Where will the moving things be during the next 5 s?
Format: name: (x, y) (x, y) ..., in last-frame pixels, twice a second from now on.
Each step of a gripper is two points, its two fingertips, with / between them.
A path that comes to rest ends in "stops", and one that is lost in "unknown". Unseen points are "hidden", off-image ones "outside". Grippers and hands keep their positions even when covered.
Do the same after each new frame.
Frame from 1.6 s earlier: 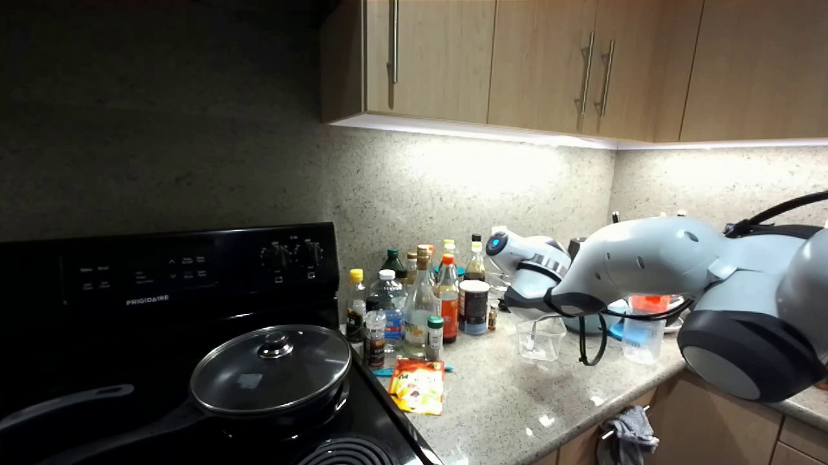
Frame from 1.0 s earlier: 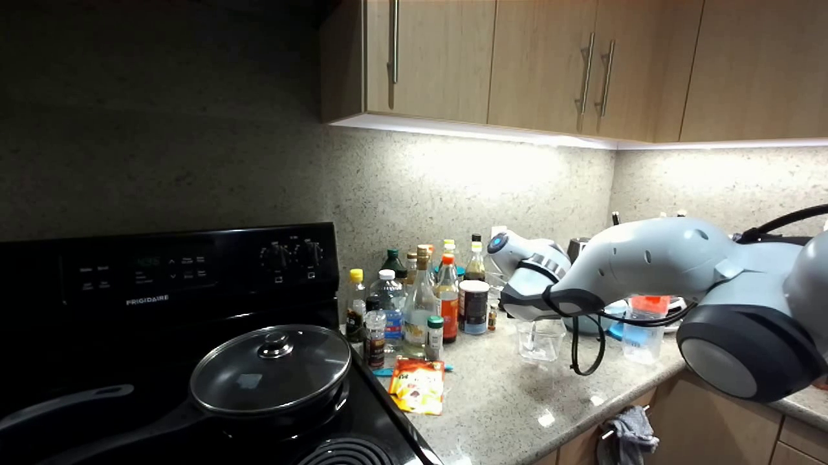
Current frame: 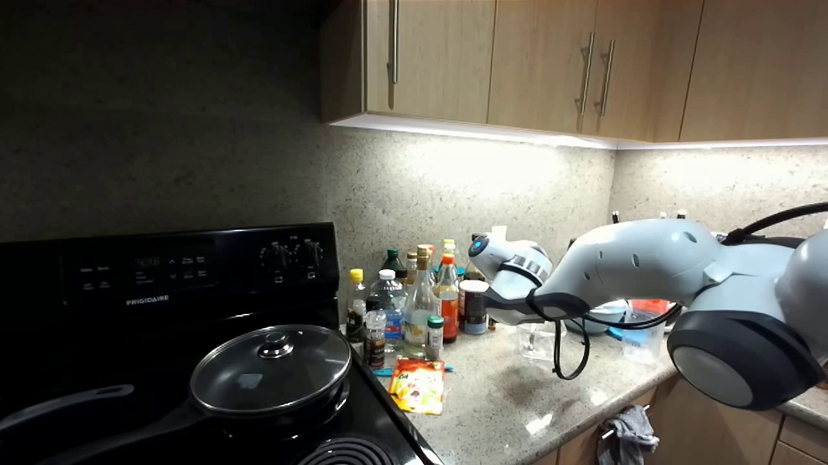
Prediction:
gripper: (566, 317)/(536, 317) (589, 328)/(559, 327) (556, 303)/(527, 300) (551, 309)/(522, 307) (558, 312)/(529, 309) (548, 309)/(519, 304) (533, 293)/(504, 285) (548, 281)/(522, 269) (562, 296)/(538, 282) (563, 315)/(539, 302) (567, 328)/(541, 316)

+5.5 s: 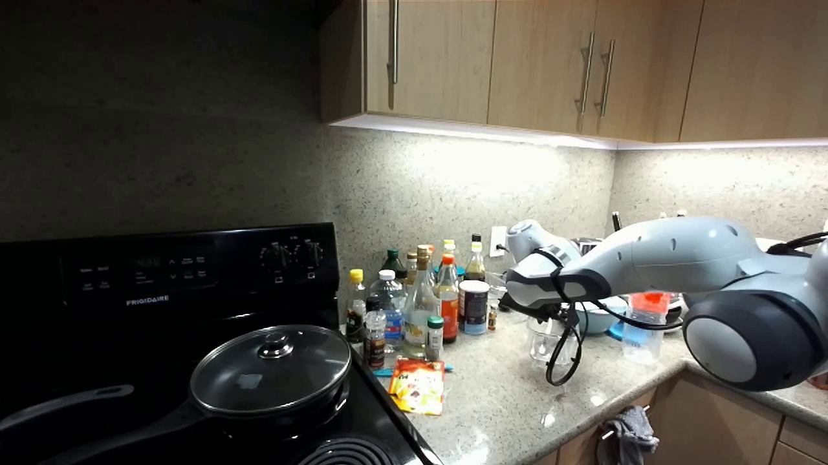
gripper: (570, 333)/(543, 323) (561, 331)/(547, 325) (551, 328)/(550, 328) (556, 330)/(546, 326) (561, 336)/(538, 327) (565, 338)/(544, 328) (556, 334)/(550, 331) (554, 333)/(551, 331) (547, 320)/(544, 319) (542, 314)/(540, 313) (543, 314)/(540, 312)

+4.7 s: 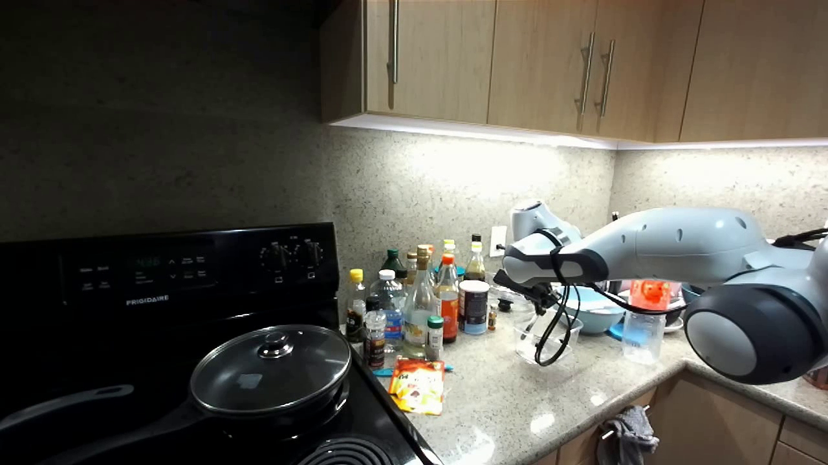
gripper: (543, 314)/(540, 312) (540, 310)/(538, 308) (517, 270)/(514, 269) (517, 269)/(514, 268) (511, 254)/(509, 252) (521, 240)/(518, 239) (523, 241)/(521, 240) (534, 258)/(531, 257) (545, 263)/(542, 263) (538, 268)/(535, 267) (557, 251)/(554, 250)

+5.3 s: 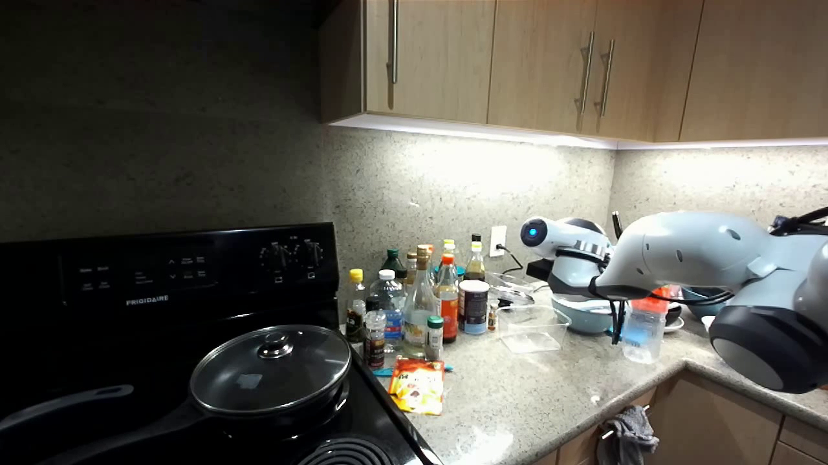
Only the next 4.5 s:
gripper: (578, 258)/(575, 257) (585, 268)/(582, 267) (578, 272)/(576, 270) (575, 272)/(573, 270) (578, 272)/(576, 271) (583, 274)/(581, 273) (587, 275)/(582, 273) (593, 277)/(575, 270) stops

